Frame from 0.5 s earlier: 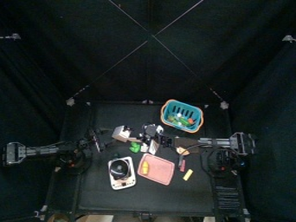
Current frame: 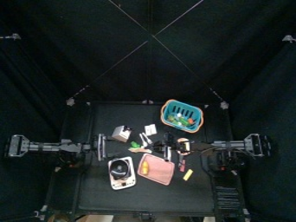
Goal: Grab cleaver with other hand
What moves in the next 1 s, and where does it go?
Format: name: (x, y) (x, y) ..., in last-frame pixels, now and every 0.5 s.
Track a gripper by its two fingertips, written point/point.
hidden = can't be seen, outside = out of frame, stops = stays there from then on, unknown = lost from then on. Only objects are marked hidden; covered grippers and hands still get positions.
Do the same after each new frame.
robot's left gripper: (119, 142)/(119, 153) (128, 144)/(128, 156) (136, 147)/(135, 158)
robot's right gripper: (151, 148)/(152, 145) (157, 150)/(157, 146) (158, 151)/(158, 147)

